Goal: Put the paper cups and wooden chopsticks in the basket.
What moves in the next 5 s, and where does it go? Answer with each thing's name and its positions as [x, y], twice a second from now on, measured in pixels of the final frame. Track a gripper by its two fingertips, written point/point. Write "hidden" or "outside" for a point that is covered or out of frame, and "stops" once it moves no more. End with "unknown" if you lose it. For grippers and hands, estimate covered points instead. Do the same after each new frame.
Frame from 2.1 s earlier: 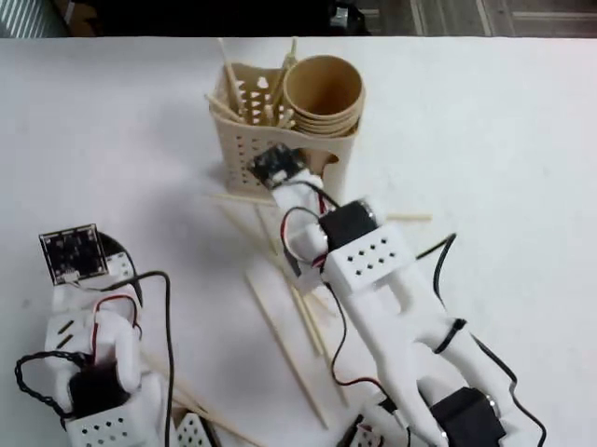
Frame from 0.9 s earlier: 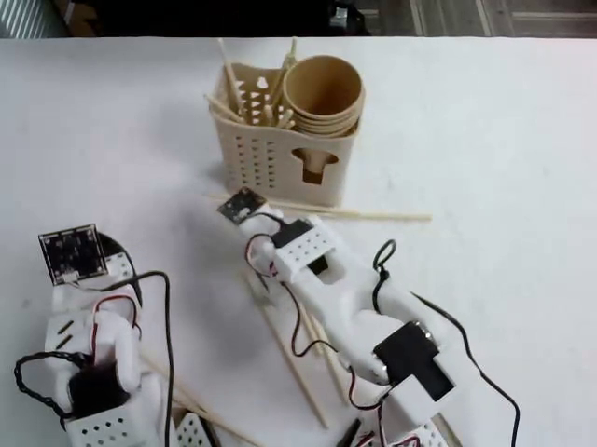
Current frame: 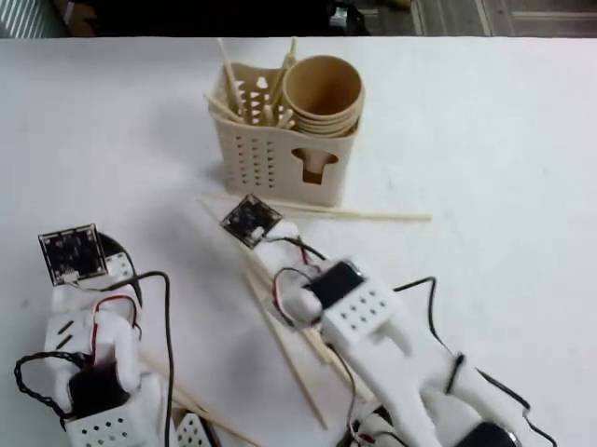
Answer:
wooden chopstick: [257, 261] [269, 267] [275, 300] [273, 301] [274, 281] [276, 248] [272, 276] [268, 304] [270, 304] [271, 294] [276, 296]
wooden chopstick: [312, 335] [312, 335] [312, 335] [312, 335] [312, 335] [312, 334] [312, 334] [312, 334] [311, 334] [305, 345] [307, 349]
right gripper: [286, 297]/[293, 291] [298, 304]/[305, 298] [295, 318]/[304, 310] [291, 316]/[299, 309] [293, 301]/[300, 296] [298, 278]/[304, 273] [295, 299]/[302, 292] [292, 319]/[301, 312] [289, 321]/[299, 313] [289, 313]/[302, 304] [292, 330]/[308, 318]

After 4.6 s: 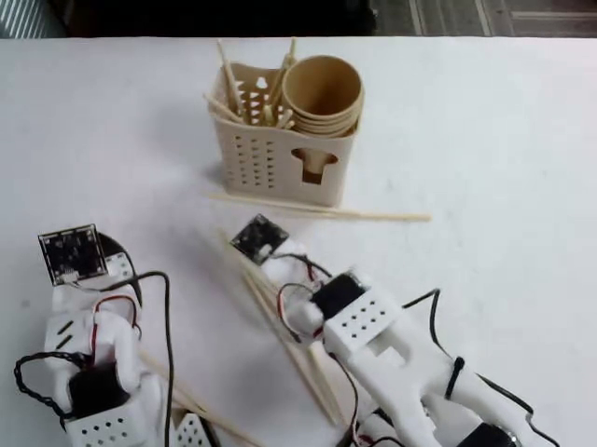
wooden chopstick: [270, 300] [271, 298] [271, 295] [268, 284] [273, 228] [275, 219] [271, 255] [268, 281] [264, 278] [260, 278] [257, 278]
wooden chopstick: [271, 292] [277, 296] [278, 293] [278, 286] [280, 270] [282, 262] [281, 263] [278, 265] [272, 266] [264, 270] [261, 272]
wooden chopstick: [304, 347] [307, 350] [305, 343] [301, 332] [292, 318] [288, 313] [288, 313] [288, 313] [288, 313] [287, 314] [282, 322]
right gripper: [289, 311]/[302, 302] [292, 334]/[309, 322] [293, 330]/[304, 322] [291, 314]/[298, 308] [293, 261]/[300, 256] [289, 248]/[297, 244] [282, 275]/[292, 268] [276, 293]/[291, 282] [268, 290]/[286, 278] [263, 293]/[282, 280] [260, 297]/[279, 284]

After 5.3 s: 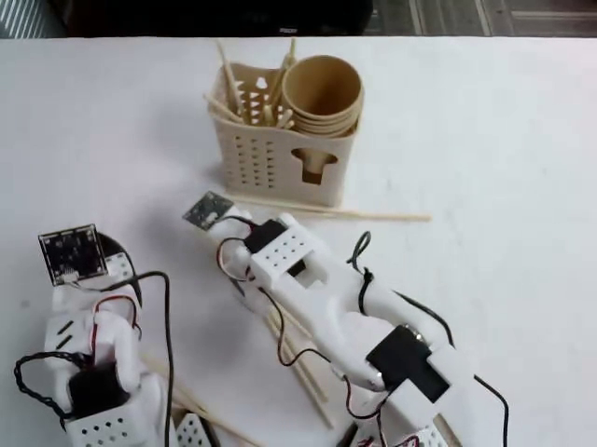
wooden chopstick: [255, 278] [253, 293] [251, 293] [247, 274] [247, 177] [247, 80] [253, 70] [260, 110] [261, 121] stops
wooden chopstick: [279, 327] [278, 329] [274, 321] [270, 300] [268, 210] [265, 120] [262, 105] [250, 121] stops
left gripper: [99, 234]/[91, 236] [99, 234]/[91, 236] [99, 234]/[91, 236] [99, 234]/[91, 236] [99, 234]/[91, 236] [99, 234]/[91, 236] [99, 234]/[91, 236] [99, 234]/[91, 236] [102, 239]/[95, 241] [119, 267]/[111, 267] [131, 291]/[123, 291]
right gripper: [257, 300]/[277, 286] [254, 305]/[271, 290] [253, 300]/[262, 292] [245, 273]/[253, 267] [236, 161]/[246, 156] [226, 48]/[238, 46] [226, 13]/[241, 9] [246, 63]/[278, 54] [297, 180]/[325, 169] [305, 244]/[329, 232] [297, 299]/[317, 285]

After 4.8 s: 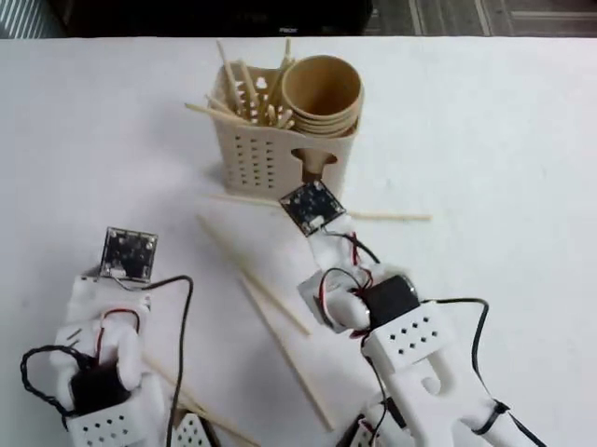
wooden chopstick: [254, 276] [254, 276] [254, 276] [251, 278] [238, 289] stops
left gripper: [129, 283]/[121, 283] [134, 302]/[127, 302] [137, 313]/[129, 313] [139, 322]/[132, 322] stops
right gripper: [311, 282]/[331, 270] [276, 324]/[295, 307] [272, 334]/[290, 317] [270, 342]/[285, 325] [271, 331]/[279, 323] [276, 301]/[285, 294] [297, 268]/[307, 262] [303, 257]/[315, 251] [281, 296]/[295, 285] [267, 334]/[283, 318] [268, 336]/[284, 320]

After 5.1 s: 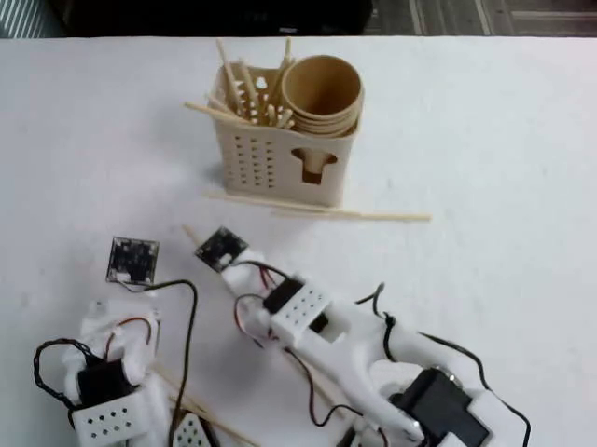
wooden chopstick: [285, 351] [303, 351] [306, 351] [309, 351] [309, 348] [306, 340] [292, 247] [267, 98] [260, 61] [256, 93] [256, 101]
wooden chopstick: [238, 288] [243, 281] [246, 284] [249, 287] [249, 286] [252, 280] stops
right gripper: [269, 335]/[285, 319] [280, 322]/[291, 312] [281, 326]/[292, 317] [283, 330]/[292, 321] [284, 325]/[290, 318] [283, 312]/[289, 306] [275, 225]/[283, 220] [249, 71]/[260, 68] [238, 13]/[252, 11] [268, 45]/[294, 38] [323, 151]/[340, 135]

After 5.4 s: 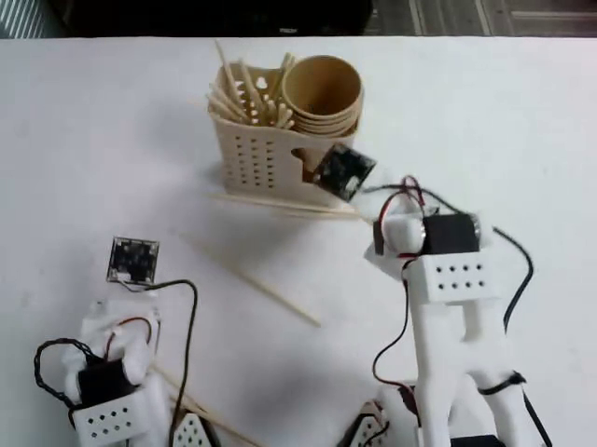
wooden chopstick: [284, 205] [284, 205] [284, 205] [284, 206] [278, 224] [264, 247] [256, 254] [256, 271] [256, 289] [256, 274] [256, 259]
wooden chopstick: [351, 216] [351, 216] [351, 216] [351, 217] [345, 233] [332, 256] [325, 267] [323, 281] [322, 296] [323, 283] [324, 269]
right gripper: [371, 247]/[375, 223] [354, 269]/[359, 246] [343, 247]/[346, 224] [342, 228]/[343, 210] [337, 237]/[337, 228] [329, 259]/[328, 252] [322, 270]/[321, 262] [314, 286]/[313, 278] [307, 302]/[306, 293] [299, 285]/[299, 277] [292, 269]/[292, 261]

